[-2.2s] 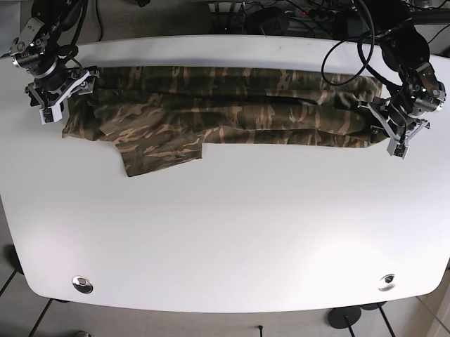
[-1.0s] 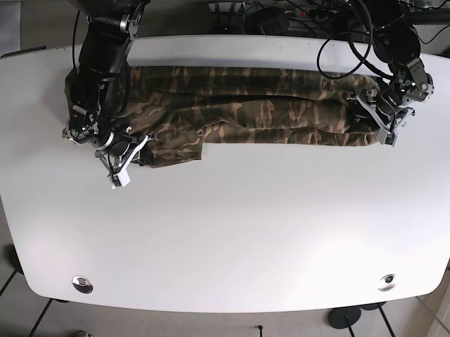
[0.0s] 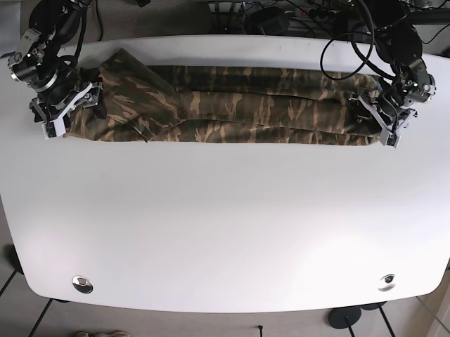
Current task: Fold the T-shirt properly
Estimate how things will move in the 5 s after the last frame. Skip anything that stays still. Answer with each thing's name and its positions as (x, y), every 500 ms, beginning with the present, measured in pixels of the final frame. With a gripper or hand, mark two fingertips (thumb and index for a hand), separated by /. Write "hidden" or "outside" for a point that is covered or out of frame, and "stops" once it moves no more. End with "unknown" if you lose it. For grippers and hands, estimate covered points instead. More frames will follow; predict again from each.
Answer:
camouflage T-shirt: (217, 104) (216, 117) (216, 131) (215, 142) (215, 141) (198, 143) (178, 143) (175, 143) (171, 143) (172, 143) (175, 142)
robot's left gripper: (377, 130)/(357, 125) (360, 120)/(339, 113) (369, 152)/(351, 148) (382, 137)/(363, 141) (356, 151)/(350, 153) (307, 163)/(303, 162) (245, 160)/(241, 159) (235, 169)/(221, 165) (200, 180)/(181, 172) (226, 174)/(201, 164) (227, 174)/(203, 163)
robot's right gripper: (101, 119)/(69, 125) (119, 103)/(115, 104) (110, 152)/(106, 152) (114, 151)/(110, 152) (114, 151)/(110, 152) (119, 152)/(115, 152) stops

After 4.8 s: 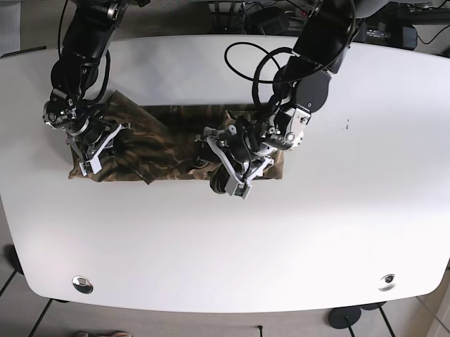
camouflage T-shirt: (175, 143) (175, 142) (175, 142) (175, 142) (175, 142) (175, 142) (175, 142) (175, 142) (178, 142) (188, 145) (187, 150)
robot's left gripper: (227, 178)/(201, 170) (256, 180)/(235, 174) (274, 174)/(266, 169) (212, 145)/(209, 141) (232, 185)/(228, 182) (287, 159)/(283, 157) (288, 152)/(284, 150) (291, 163)/(287, 161) (271, 168)/(266, 166) (293, 163)/(289, 162) (292, 160)/(288, 159)
robot's right gripper: (119, 151)/(115, 151) (119, 149)/(115, 150) (121, 150)/(117, 150) (122, 150)/(118, 150) (119, 153)/(115, 154) (205, 178)/(200, 182) (215, 164)/(211, 167) (143, 188)/(138, 190) (71, 160)/(49, 150) (97, 145)/(76, 136) (131, 153)/(105, 150)

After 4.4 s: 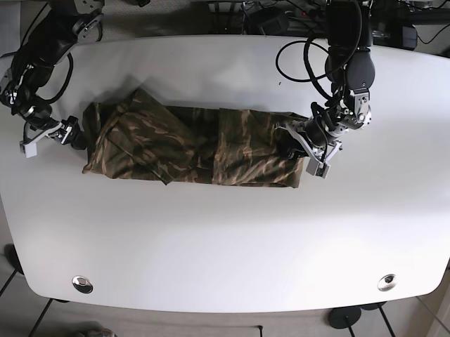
camouflage T-shirt: (188, 144) (187, 149) (185, 154) (189, 160) (212, 161) (208, 157) (208, 157) (213, 153) (216, 150) stops
robot's left gripper: (291, 162)/(287, 161) (292, 160)/(288, 159) (289, 160)/(285, 159) (254, 158)/(250, 158) (239, 158)/(236, 158) (248, 166)/(244, 165) (344, 173)/(340, 173) (350, 166)/(346, 166) (302, 166)/(297, 165) (314, 160)/(304, 157) (247, 119)/(244, 117)
robot's right gripper: (82, 145)/(62, 134) (127, 149)/(102, 146) (128, 156)/(126, 156) (141, 182)/(138, 183) (219, 178)/(216, 180) (242, 155)/(214, 182) (240, 156)/(207, 190) (272, 113)/(256, 133) (239, 150)/(218, 169) (239, 134)/(223, 154) (194, 208)/(187, 212)

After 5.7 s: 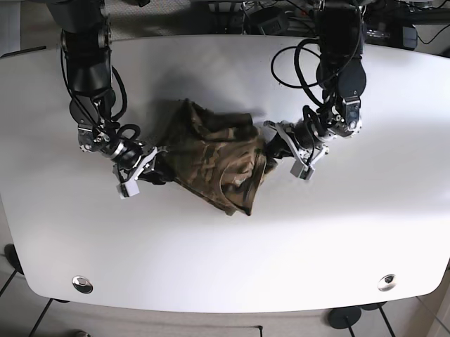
camouflage T-shirt: (214, 156) (224, 149) (224, 149) (223, 150) (208, 166) (209, 166) (208, 165) (205, 163) (206, 164) (207, 165) (262, 160)
robot's left gripper: (276, 162)/(274, 160) (304, 206)/(300, 204) (277, 143)/(263, 134) (247, 121)/(234, 111) (248, 123)/(235, 114) (258, 163)/(245, 154) (241, 185)/(229, 179) (264, 215)/(251, 207) (225, 144)/(214, 135) (259, 157)/(247, 149) (243, 198)/(213, 193)
robot's right gripper: (169, 178)/(162, 180) (190, 142)/(183, 147) (218, 201)/(195, 212) (216, 203)/(214, 204) (196, 223)/(184, 224) (192, 170)/(171, 182) (177, 140)/(172, 142) (169, 145)/(163, 148) (181, 175)/(176, 176) (170, 180)/(165, 182) (154, 169)/(148, 172)

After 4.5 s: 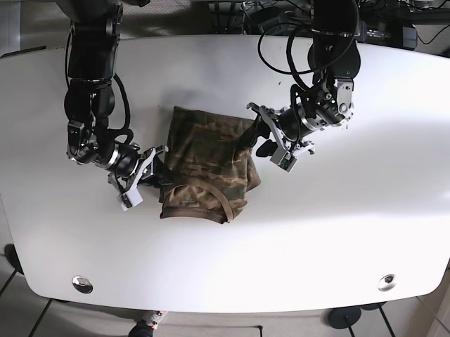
camouflage T-shirt: (207, 165) (262, 160) (318, 156) (369, 150) (401, 141) (426, 133) (426, 133) (426, 133) (426, 133) (427, 139) hidden
gray T-shirt: hidden hidden hidden hidden hidden hidden hidden hidden (225, 245) (237, 191) (237, 191)
human hand: outside outside outside outside outside outside outside outside (371, 213)/(364, 187) (411, 187)/(402, 171) outside
robot's left gripper: (259, 157)/(247, 149) (243, 198)/(213, 193) (235, 184)/(209, 172) (422, 155)/(399, 150) outside/(438, 158) (346, 152)/(321, 145) (315, 32)/(288, 29) outside outside (324, 17)/(302, 12) (325, 81)/(297, 79)
robot's right gripper: (170, 180)/(165, 182) (154, 169)/(148, 172) (121, 177)/(115, 178) (126, 174)/(120, 175) (131, 159)/(125, 160) (127, 133)/(120, 135) (122, 51)/(116, 52) outside outside outside (122, 75)/(116, 77)

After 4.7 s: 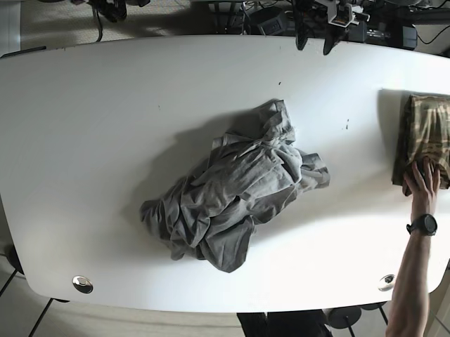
gray T-shirt: (237, 191) (237, 191) (237, 191) (237, 191) (257, 176) (277, 161) (294, 150) (297, 151) (300, 152) (296, 150) (238, 207)
robot's left gripper: (325, 45)/(302, 41) (324, 104)/(295, 101) (301, 151)/(270, 137) (290, 140)/(262, 126) (280, 142)/(279, 141) (370, 110)/(369, 110) (426, 85)/(426, 85) (419, 87)/(418, 87) (417, 96)/(416, 96) (400, 113)/(400, 113) (356, 223)/(355, 223)
robot's right gripper: (120, 22)/(114, 23) (123, 88)/(117, 90) (129, 113)/(122, 114) (129, 115)/(123, 117) (130, 115)/(123, 117) (138, 165)/(127, 169) (169, 190)/(144, 192) (213, 164)/(188, 173) (233, 161)/(209, 171) (207, 177)/(206, 177) (106, 288)/(104, 288)

